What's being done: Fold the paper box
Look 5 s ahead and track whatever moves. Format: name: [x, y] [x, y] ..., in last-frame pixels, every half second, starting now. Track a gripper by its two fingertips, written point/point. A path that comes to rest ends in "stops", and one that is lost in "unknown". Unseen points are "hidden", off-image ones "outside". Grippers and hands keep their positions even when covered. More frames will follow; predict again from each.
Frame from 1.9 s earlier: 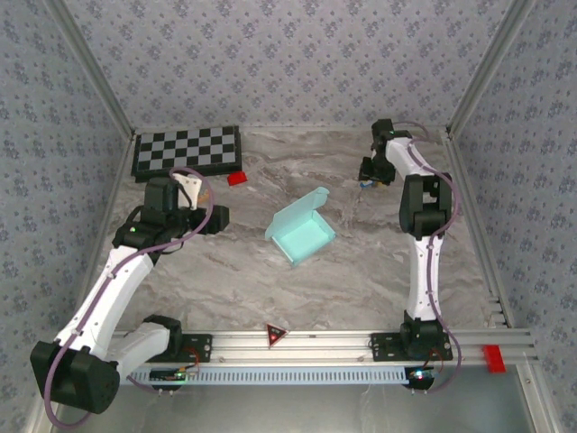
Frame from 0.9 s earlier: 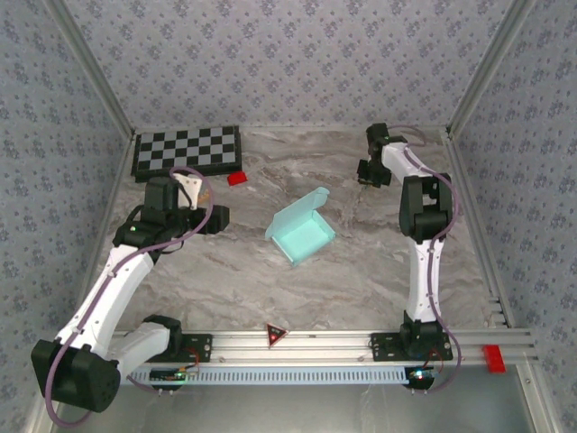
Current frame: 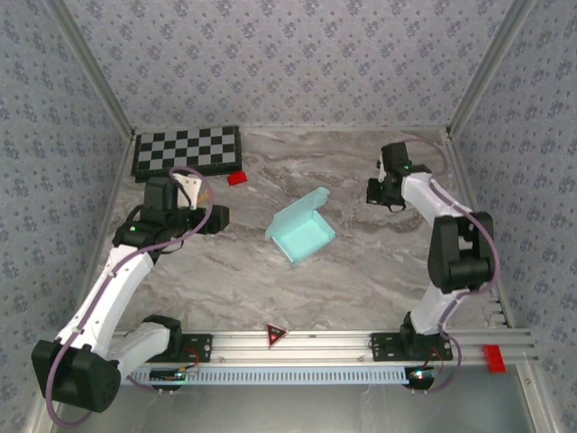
small blue keychain: [378, 192] [360, 226] [341, 232] [322, 237] [307, 239] [294, 238] [289, 237] [289, 237] [289, 237] stops
robot's left gripper: [197, 209]/[224, 212] [197, 209]/[224, 212] [197, 209]/[225, 212] [197, 209]/[225, 212] [197, 209]/[225, 212] [197, 209]/[225, 212] [204, 216]/[230, 214] [231, 250]/[243, 246] [250, 251]/[254, 249] [264, 239]/[267, 238] [263, 233]/[268, 231]
robot's right gripper: [375, 199]/[376, 199] [354, 226]/[355, 226] [323, 232]/[324, 232] [315, 231]/[316, 231] [308, 234]/[310, 235] [305, 231]/[311, 234] [323, 228]/[330, 230] [355, 226]/[361, 229] [343, 222]/[346, 223] [334, 229]/[336, 230] [328, 242]/[331, 243]

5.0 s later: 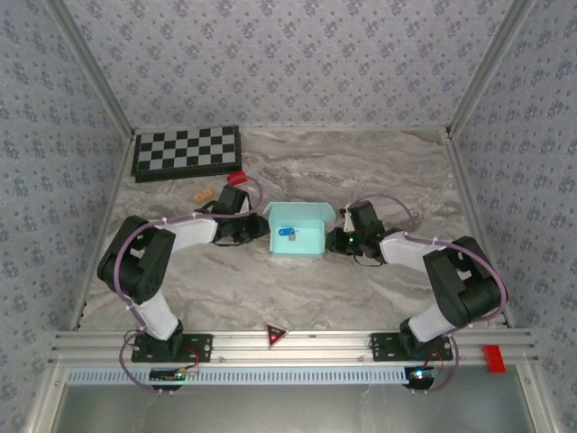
robot's left gripper: [263, 233]/[268, 230] [249, 226]/[258, 223] [238, 214]/[254, 217] [253, 218]/[265, 229] [265, 213]/[275, 223] [269, 213]/[277, 220] [273, 214]/[277, 216] [273, 214]/[277, 216] [272, 211]/[277, 213] [271, 209]/[276, 210] [270, 205]/[275, 205]
robot's right gripper: [327, 243]/[330, 243] [340, 240]/[348, 241] [348, 231]/[361, 227] [339, 226]/[351, 217] [332, 223]/[343, 213] [329, 220]/[336, 214] [330, 218]/[335, 215] [331, 215]/[335, 213] [329, 215]/[333, 214] [327, 214]/[330, 213] [326, 208]/[329, 208]

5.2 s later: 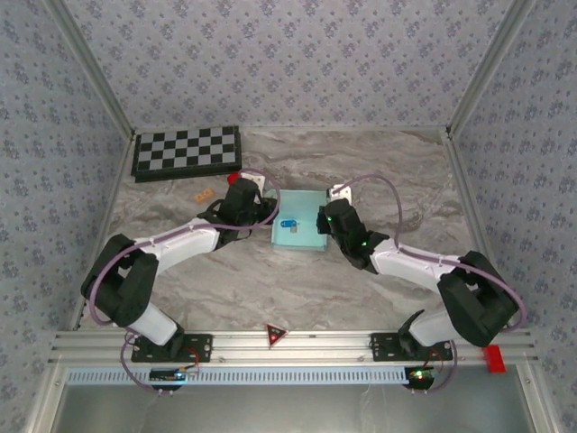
robot's left gripper: [270, 203]/[275, 204] [269, 199]/[275, 199] [269, 198]/[274, 197] [270, 197]/[274, 196] [270, 199]/[274, 199] [271, 203]/[275, 202] [271, 210]/[275, 209] [270, 216]/[274, 216] [269, 220]/[273, 220] [266, 225]/[273, 225] [261, 223]/[273, 224]
robot's right gripper: [325, 207]/[329, 206] [324, 204]/[327, 204] [320, 199]/[323, 199] [320, 198]/[322, 198] [319, 198]/[321, 198] [320, 203]/[322, 203] [320, 209]/[322, 210] [320, 215]/[321, 215] [319, 220]/[321, 220] [320, 224]/[325, 224] [320, 225]/[330, 224]

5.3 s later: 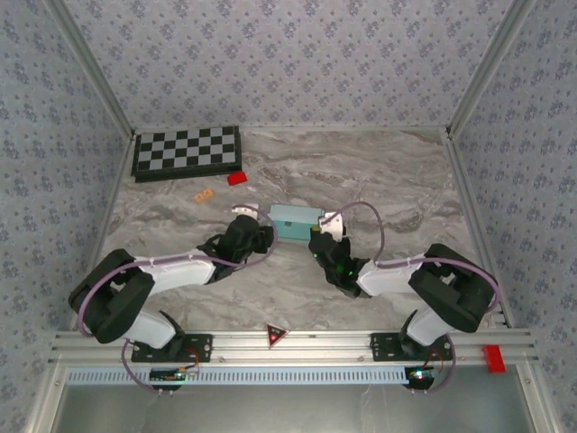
robot's left gripper: [254, 227]/[268, 228] [230, 226]/[245, 227] [219, 206]/[234, 203] [253, 197]/[265, 195] [262, 206]/[272, 204] [264, 211]/[273, 208] [267, 220]/[276, 217] [269, 224]/[277, 222] [268, 236]/[276, 233] [270, 246]/[281, 242] [239, 224]/[261, 222]
robot's right gripper: [319, 227]/[334, 225] [332, 232]/[349, 230] [359, 220]/[375, 222] [333, 201]/[347, 203] [321, 208]/[333, 210] [317, 215]/[329, 217] [316, 222]/[326, 224] [315, 218]/[323, 220] [305, 210]/[313, 209] [300, 208]/[309, 205] [318, 197]/[331, 195]

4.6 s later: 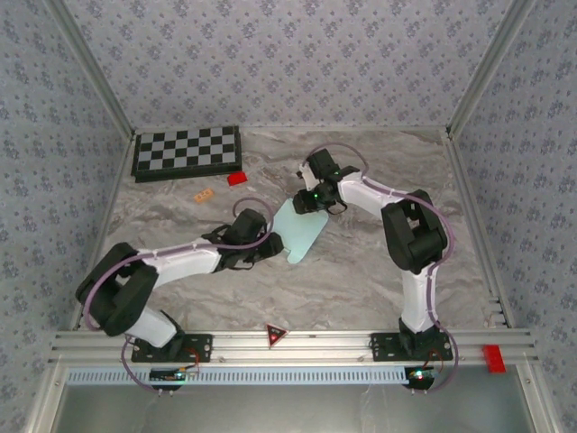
robot's left gripper: [266, 248]/[278, 244] [235, 220]/[257, 218] [254, 213]/[271, 215] [265, 219]/[279, 220] [268, 231]/[280, 230] [275, 240]/[288, 239] [269, 231]/[280, 230] [275, 228]/[283, 227] [275, 228]/[281, 226] [276, 227]/[284, 225] [280, 226]/[289, 224]
robot's right gripper: [300, 208]/[310, 205] [324, 201]/[337, 200] [343, 232]/[356, 234] [345, 238]/[358, 241] [340, 241]/[353, 243] [331, 240]/[343, 243] [319, 229]/[335, 232] [313, 227]/[326, 232] [307, 226]/[316, 230] [304, 224]/[313, 227] [304, 223]/[315, 225]

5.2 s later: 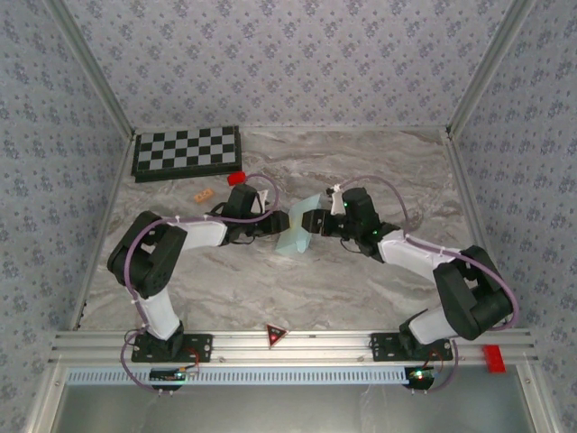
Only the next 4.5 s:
mint green paper box: [298, 226] [296, 225] [288, 222] stops
robot's left gripper: [280, 226]/[290, 223] [274, 228]/[284, 224] [265, 225]/[275, 221] [261, 226]/[272, 222] [260, 226]/[271, 222] [255, 217]/[268, 214] [255, 204]/[276, 204] [272, 200]/[296, 208] [276, 205]/[297, 216] [282, 212]/[296, 221]
robot's right gripper: [302, 219]/[312, 220] [293, 212]/[304, 212] [283, 202]/[296, 202] [300, 211]/[313, 212] [292, 215]/[304, 217] [293, 214]/[305, 217] [297, 206]/[311, 209] [336, 213]/[354, 217] [344, 220]/[363, 224] [344, 221]/[363, 225]

